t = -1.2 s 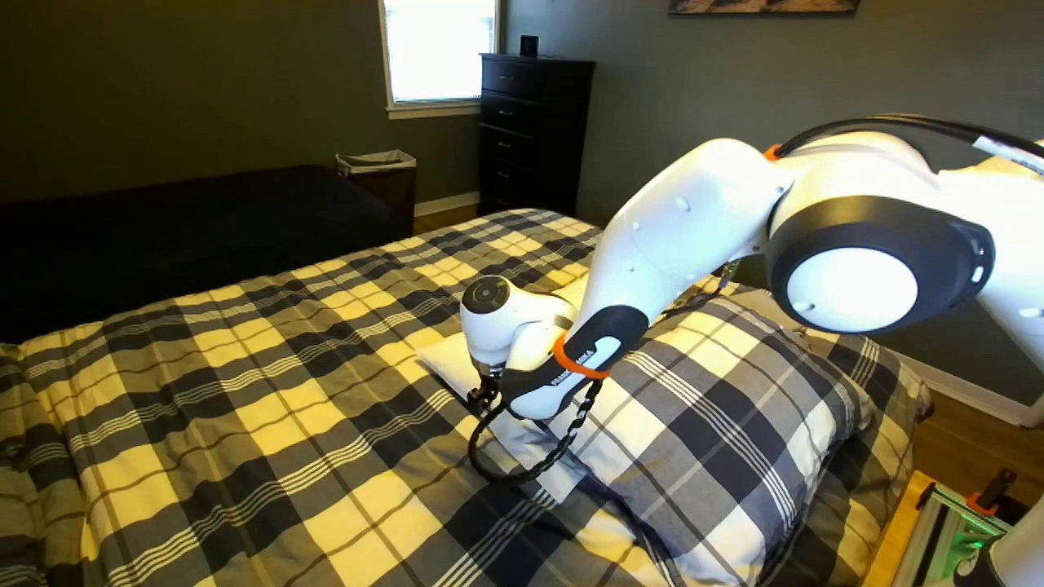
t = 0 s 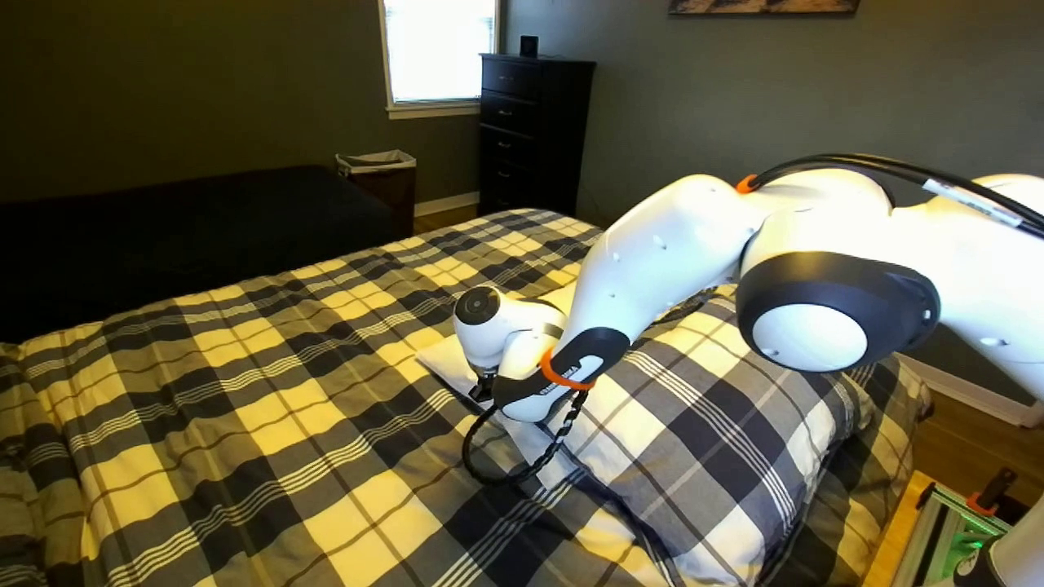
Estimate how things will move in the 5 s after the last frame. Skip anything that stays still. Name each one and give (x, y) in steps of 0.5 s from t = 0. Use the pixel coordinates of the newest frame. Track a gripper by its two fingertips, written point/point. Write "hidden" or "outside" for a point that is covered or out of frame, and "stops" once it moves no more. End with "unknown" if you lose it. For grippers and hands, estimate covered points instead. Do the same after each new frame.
white pillow: (551, 362) (553, 345) (560, 319) (568, 291) (581, 261) (590, 236) (586, 225) (583, 222) (578, 223) (587, 217) (611, 194)
gripper: (503, 388)/(498, 393) (503, 356)/(498, 359) (518, 297)/(513, 299) (551, 246)/(547, 248) (584, 195)/(580, 196) (595, 162)/(591, 165) (596, 151)/(592, 154) (602, 148)/(598, 151) (600, 151)/(597, 155) (608, 146)/(607, 150) (626, 96)/(626, 100)

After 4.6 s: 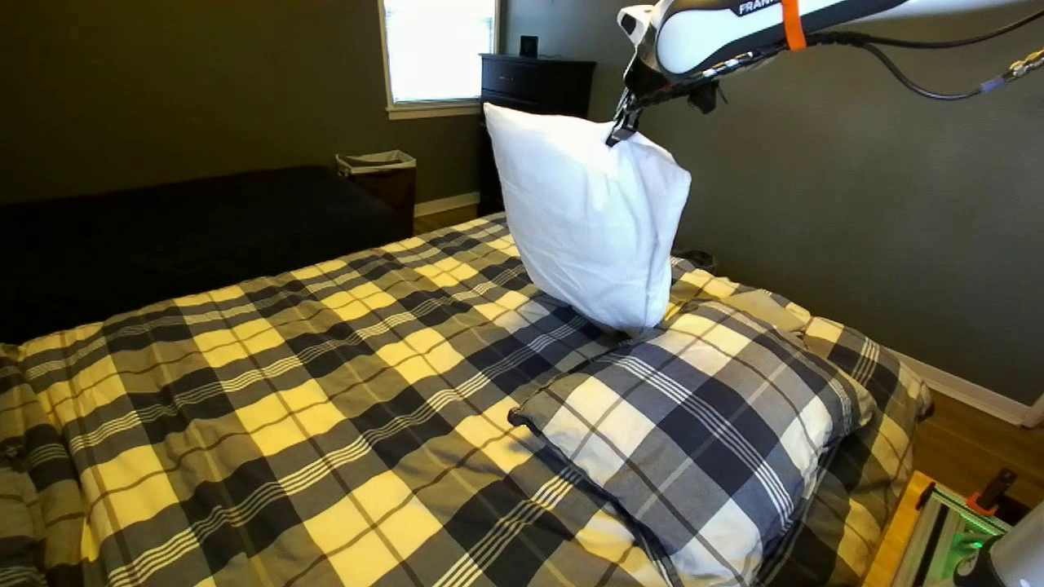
white pillow: (589, 215) (616, 189) (645, 166) (689, 164) (732, 162) (776, 163) (795, 169) (775, 194) (752, 219) (734, 269) (711, 372)
gripper: (612, 139)/(612, 143) (630, 86)/(631, 91) (671, 48)/(671, 53) (713, 24)/(714, 30) (758, 23)/(758, 30) (813, 24)/(812, 31) (831, 23)/(830, 30) (799, 63)/(798, 70) (770, 101)/(768, 108) (754, 128)/(750, 141) (755, 107)/(741, 141)

